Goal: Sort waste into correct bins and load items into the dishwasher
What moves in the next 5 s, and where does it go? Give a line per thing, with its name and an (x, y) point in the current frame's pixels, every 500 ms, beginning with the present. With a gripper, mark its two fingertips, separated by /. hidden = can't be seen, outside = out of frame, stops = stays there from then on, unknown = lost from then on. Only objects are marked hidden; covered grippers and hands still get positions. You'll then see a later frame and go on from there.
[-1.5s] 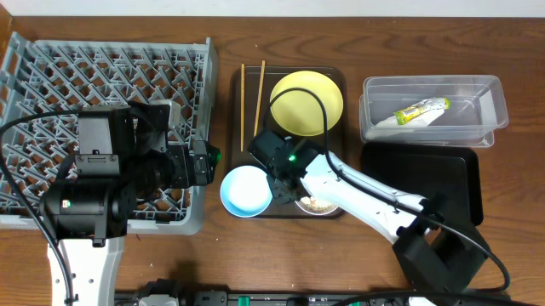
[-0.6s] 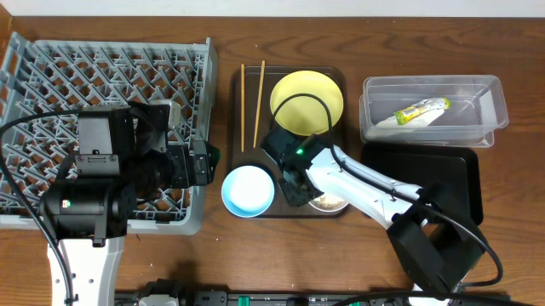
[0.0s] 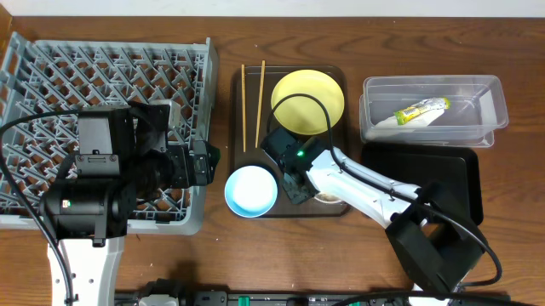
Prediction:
white bowl: (330, 180) (333, 174) (336, 167) (355, 169) (372, 170) (378, 169) (384, 167) (386, 168) (386, 169) (385, 171) (375, 171)
rice and food scraps: (329, 185) (333, 180) (337, 174) hidden hidden hidden (389, 187) stops
robot's right gripper: (305, 188)/(308, 186) (308, 188)/(308, 188) (307, 176)/(307, 176) (339, 159)/(339, 159) (380, 160)/(380, 160) (387, 152)/(387, 152) (388, 157)/(388, 157) (387, 158)/(387, 158) (387, 160)/(387, 160) (385, 164)/(385, 164) (378, 172)/(378, 172)

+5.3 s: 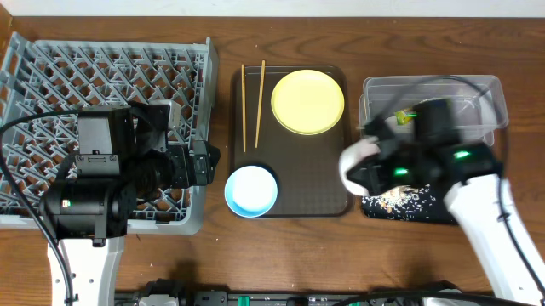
white bowl: (360, 167) (339, 176) (326, 181) stops
wooden chopstick: (260, 104) (260, 104) (260, 104) (260, 104) (260, 104) (260, 104) (260, 104) (260, 104) (260, 104) (260, 104) (245, 105)
robot's left gripper: (174, 155)/(217, 153) (174, 155)/(217, 153) (174, 155)/(217, 153) (179, 150)/(221, 145) (181, 135)/(221, 127) (222, 112)/(255, 114) (233, 95)/(262, 96) (231, 94)/(261, 95) (243, 99)/(261, 100) (253, 106)/(264, 107) (257, 112)/(259, 112)
robot's right gripper: (345, 175)/(345, 175) (310, 186)/(311, 186) (302, 174)/(321, 166) (305, 128)/(322, 124) (325, 122)/(353, 123) (336, 139)/(369, 142) (333, 144)/(375, 147) stops

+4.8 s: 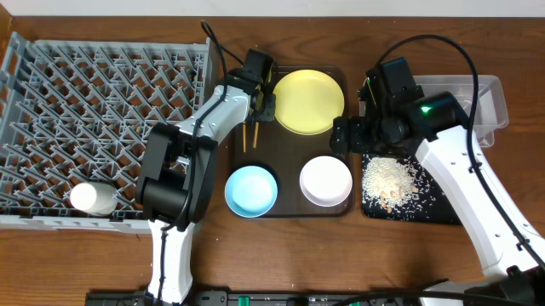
wooden chopstick: (259, 104) (223, 106) (187, 109) (192, 128) hidden hidden hidden hidden hidden hidden hidden
wooden chopstick: (244, 108) (244, 108) (244, 108) (244, 108) (244, 108) (244, 108) (244, 113) (226, 114) (197, 111) (176, 113) (182, 122)
robot's left gripper: (257, 111)/(261, 111) (248, 98)/(250, 98) (186, 111)/(188, 111) (176, 119)/(193, 119) (220, 91)/(240, 93) (240, 109)/(252, 109) (244, 117)/(246, 117) (230, 93)/(233, 93) (169, 93)/(172, 93) (176, 116)/(178, 116) (179, 119)/(182, 120)

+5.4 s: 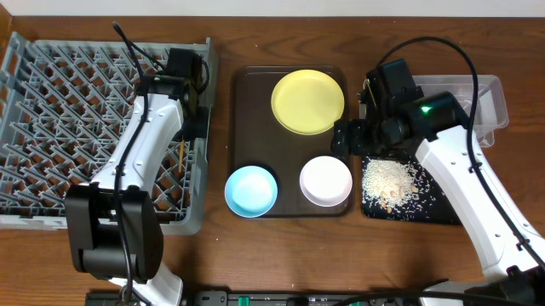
white bowl: (325, 181) (325, 181) (325, 181) (325, 181) (325, 181) (325, 181) (325, 181) (330, 184) (327, 182) (282, 150) (227, 110)
robot's left gripper: (182, 132)/(184, 132) (178, 122)/(181, 122) (176, 133)/(188, 132) (176, 126)/(195, 125) (232, 139)/(246, 137) (244, 169)/(258, 168) (280, 150)/(298, 154) (303, 171)/(315, 175) (305, 173)/(307, 174) (287, 159)/(288, 160) (183, 102)/(184, 102)
robot's right gripper: (333, 146)/(376, 150) (333, 146)/(376, 150) (333, 146)/(376, 150) (333, 146)/(376, 150) (333, 146)/(376, 150) (334, 148)/(377, 152) (338, 150)/(380, 156) (365, 145)/(407, 160) stops

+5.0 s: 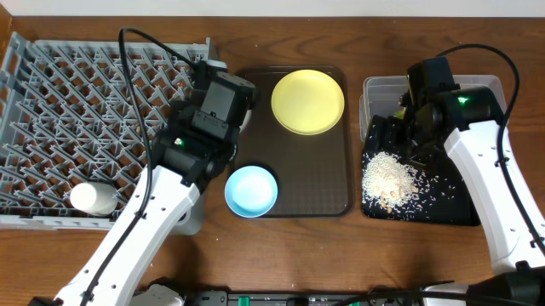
white bowl: (227, 110) (170, 95) (151, 106) (152, 113) (158, 119) (165, 127) (171, 134) (176, 136) stops
light blue bowl: (251, 191) (251, 191) (251, 191) (251, 191) (251, 191) (251, 191) (251, 191) (251, 191) (251, 191) (261, 190) (273, 189)
robot's left gripper: (183, 102)/(184, 102) (151, 92)/(152, 92) (134, 102)/(135, 102) (131, 109)/(132, 109) (147, 107)/(150, 108) (156, 107)/(170, 111) (158, 120)/(179, 127) (197, 131)/(222, 132) (242, 173)/(244, 173) (297, 198)/(300, 198) (260, 167)/(279, 169)

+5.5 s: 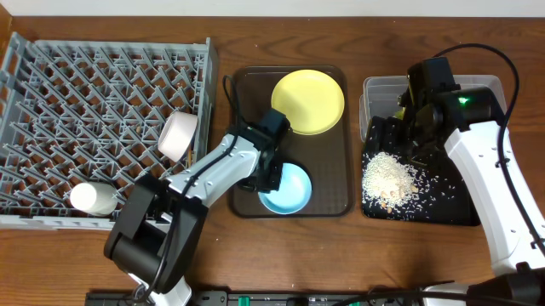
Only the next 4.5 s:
light blue bowl: (285, 188) (254, 153) (198, 115) (142, 101) (118, 106) (118, 112) (125, 116) (128, 122) (130, 126) (132, 131)
robot's left gripper: (260, 186)/(264, 187) (238, 155)/(240, 155) (163, 117)/(164, 117) (123, 95)/(125, 95) (98, 102)/(99, 102) (102, 111)/(103, 111) (113, 112)/(115, 113) (115, 118)/(118, 119) (115, 125)/(131, 132) (106, 126)/(134, 127)

